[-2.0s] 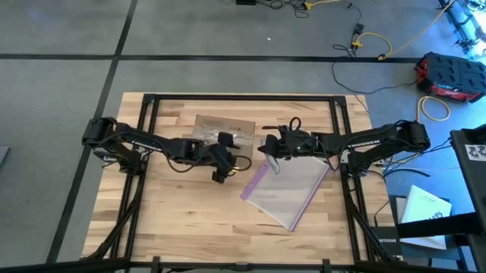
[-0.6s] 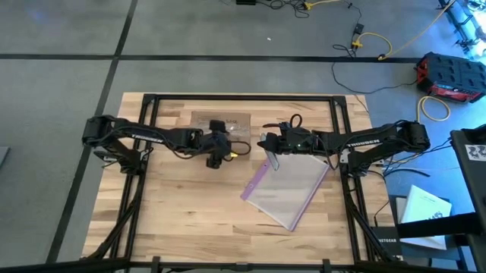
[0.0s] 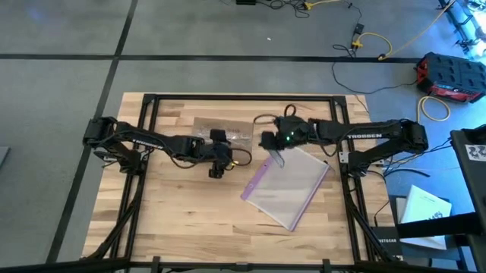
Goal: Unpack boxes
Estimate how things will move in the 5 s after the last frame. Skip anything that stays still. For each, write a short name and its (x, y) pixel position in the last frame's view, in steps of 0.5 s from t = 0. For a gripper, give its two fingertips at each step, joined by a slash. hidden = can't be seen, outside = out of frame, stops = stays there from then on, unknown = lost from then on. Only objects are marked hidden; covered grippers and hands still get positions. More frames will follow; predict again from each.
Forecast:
robot's right gripper: (259, 146)/(261, 147) (258, 156)/(260, 157) (257, 154)/(258, 154) stops

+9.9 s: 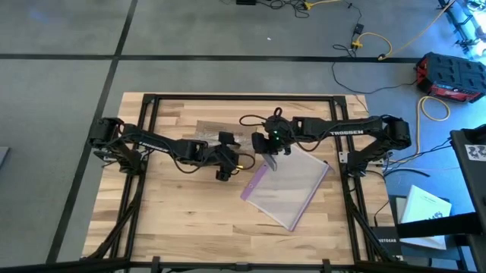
brown cardboard box: (225, 143) (225, 143) (226, 143) (227, 143) (228, 143) (228, 143) (227, 141) (225, 141) (224, 144) (225, 149) (227, 154)
grey utility knife: (266, 155) (266, 156) (266, 157) (265, 160) (265, 163) (268, 163) (271, 162) (274, 158) (274, 156) (272, 157) (277, 151)
robot's left gripper: (240, 145)/(238, 165) (242, 145)/(239, 165) (245, 144)/(243, 164) (248, 143)/(246, 163) (250, 145)/(248, 164) (251, 144)/(249, 163) (249, 143)/(247, 162) (244, 145)/(243, 164) (240, 150)/(243, 169) (240, 161)/(242, 181) (244, 170)/(249, 189)
robot's right gripper: (256, 154)/(258, 154) (256, 156)/(258, 157) (256, 157)/(258, 158) (256, 157)/(258, 158) (256, 161)/(258, 161) (257, 164)/(259, 164) (259, 165)/(261, 165) (264, 145)/(266, 145) (265, 159)/(267, 158) (273, 164)/(274, 161) (271, 150)/(270, 147)

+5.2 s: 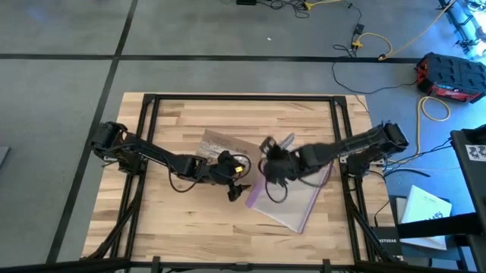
grey utility knife: (280, 147) (274, 153) stops
robot's right gripper: (269, 154)/(268, 153) (265, 159)/(263, 158) stops

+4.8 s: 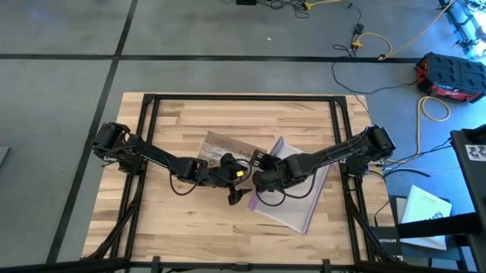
grey utility knife: (272, 152) (272, 152) (270, 152) (274, 151) (277, 150) (278, 168) (279, 195) (280, 196) (279, 192) (273, 192) (272, 191)
robot's right gripper: (265, 161)/(263, 160) (265, 162)/(263, 161) (265, 162)/(262, 161) (266, 160)/(264, 159) (270, 157)/(268, 156) (277, 178)/(278, 175) (268, 199)/(269, 198) (261, 195)/(262, 193) (264, 186)/(266, 186) (261, 187)/(263, 188) (257, 187)/(259, 187)

